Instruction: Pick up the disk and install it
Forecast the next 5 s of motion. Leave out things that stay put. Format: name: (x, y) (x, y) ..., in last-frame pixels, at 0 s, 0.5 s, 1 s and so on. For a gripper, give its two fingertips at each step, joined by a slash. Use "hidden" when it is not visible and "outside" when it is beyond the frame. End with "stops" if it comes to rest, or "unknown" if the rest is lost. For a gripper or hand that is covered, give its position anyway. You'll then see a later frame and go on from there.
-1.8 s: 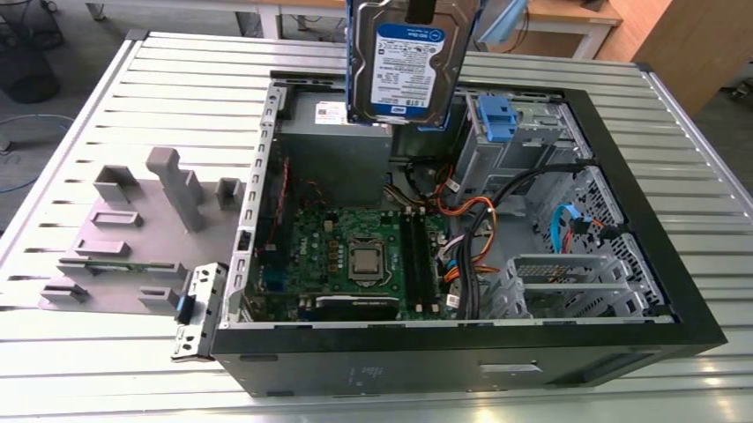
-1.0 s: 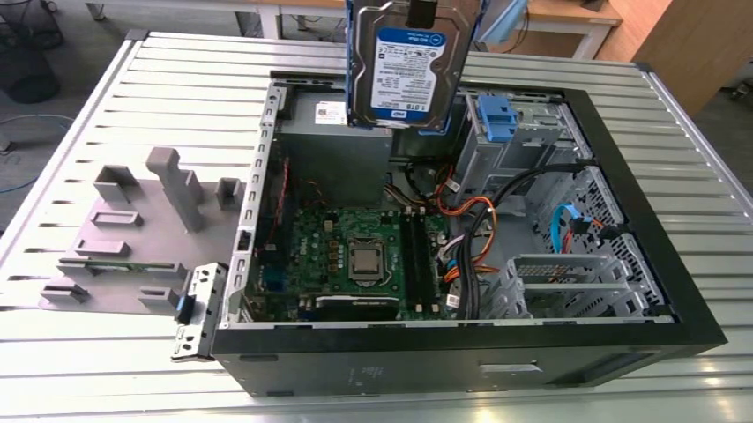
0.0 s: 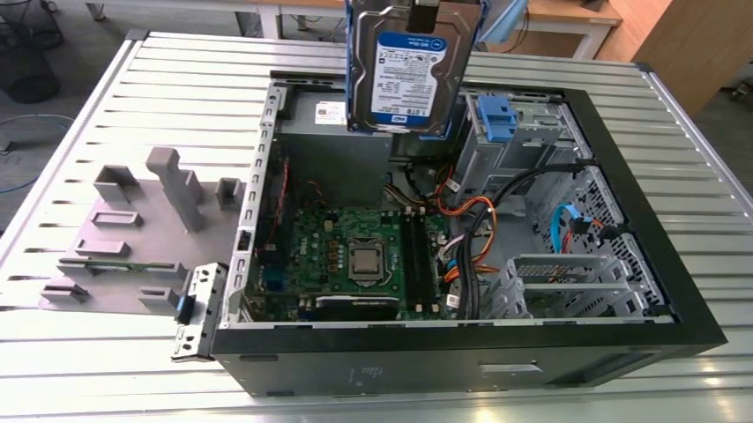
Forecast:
hard disk in blue caddy: (411, 62) (411, 64) (411, 67) (412, 69) (412, 71) (413, 73) (413, 75) (413, 78) (413, 80) stops
gripper: (418, 14)/(418, 31) (418, 16)/(419, 33) (418, 19)/(419, 35) (418, 21)/(419, 37) (419, 22)/(419, 39) (419, 25)/(420, 41) (419, 27)/(420, 43) (419, 29)/(420, 46) (420, 32)/(420, 48) stops

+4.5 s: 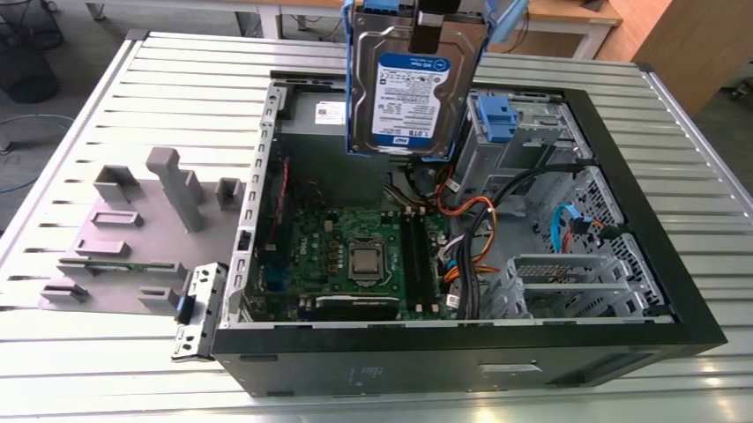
hard disk in blue caddy: (413, 83) (413, 86) (414, 88) (414, 90) (414, 93) (415, 96) (415, 99) (415, 102) (416, 105) (416, 108) (417, 111)
gripper: (420, 34)/(421, 51) (420, 37)/(421, 54) (420, 39)/(421, 56) (421, 42)/(422, 59) (421, 45)/(422, 62) (421, 48)/(423, 65) (422, 51)/(423, 69) (422, 54)/(423, 71) (423, 56)/(424, 74) (423, 59)/(424, 77) (424, 62)/(425, 80)

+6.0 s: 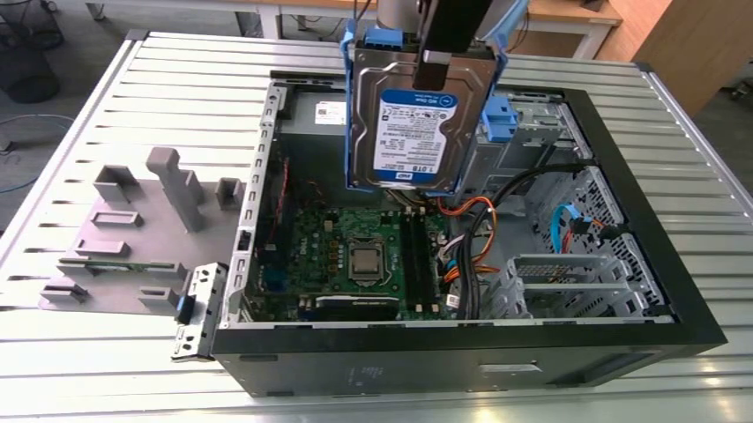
hard disk in blue caddy: (418, 119) (418, 122) (419, 126) (419, 130) (421, 135) (421, 139) (421, 143) (422, 148) (422, 154) (423, 158) (424, 162)
gripper: (425, 68)/(426, 87) (425, 72)/(427, 91) (426, 75)/(427, 95) (427, 79)/(428, 100) (427, 83)/(429, 104) (428, 87)/(430, 109) (429, 92)/(430, 113) (430, 96)/(431, 119) (430, 101)/(432, 124) (431, 106)/(433, 129) (432, 110)/(434, 134)

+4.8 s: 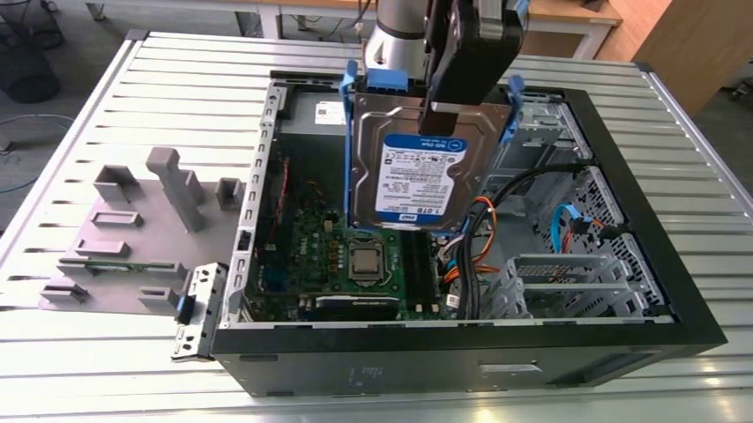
hard disk in blue caddy: (424, 160) (424, 165) (425, 170) (425, 175) (426, 180) (427, 185) (427, 189) (428, 192) (432, 192) (444, 193) (462, 193)
gripper: (432, 108)/(433, 132) (433, 113)/(434, 137) (433, 118)/(435, 143) (434, 123)/(436, 148) (435, 128)/(437, 154) (436, 133)/(438, 159) (437, 138)/(439, 164) (437, 139)/(439, 167) (439, 140)/(441, 167) (452, 141)/(455, 168) (470, 142)/(475, 168)

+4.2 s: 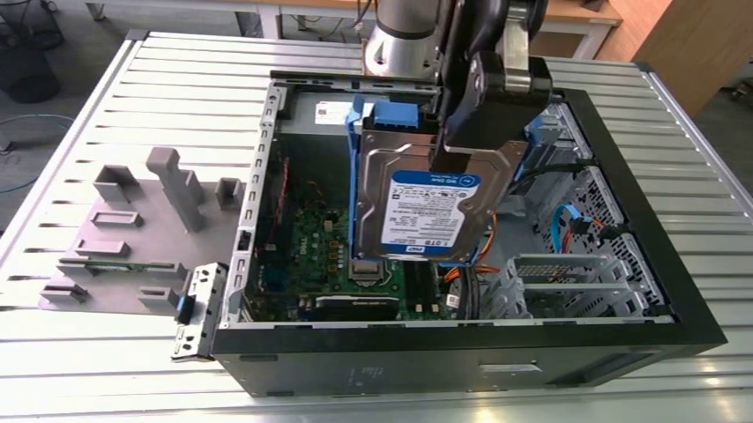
hard disk in blue caddy: (433, 193) (451, 193) (470, 193) (488, 194) (509, 194) (533, 195) (560, 195) (577, 195) (593, 196) (608, 197) (620, 198)
gripper: (443, 140)/(446, 167) (459, 141)/(462, 168) (479, 142)/(484, 169) (502, 143)/(508, 169) (525, 144)/(533, 170) (551, 145)/(560, 171) (582, 146)/(593, 172) (603, 147)/(616, 172) (623, 147)/(636, 173) (638, 148)/(652, 174) (653, 149)/(668, 175)

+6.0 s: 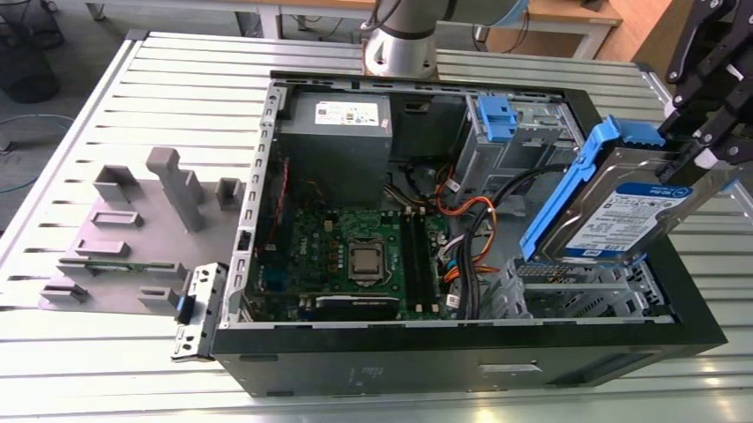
hard disk in blue caddy: (626, 201) (625, 204) (624, 207) (622, 210) (620, 212) (620, 213) (618, 214) (616, 216) (613, 218) (611, 221) (609, 225)
gripper: (655, 153)/(670, 179) (653, 156)/(669, 181) (653, 159)/(668, 184) (651, 163)/(667, 188) (649, 166)/(664, 191) (649, 166)/(664, 192) (647, 168)/(662, 194) (644, 171)/(659, 196) (642, 174)/(656, 199) (638, 177)/(652, 203) (634, 181)/(648, 207)

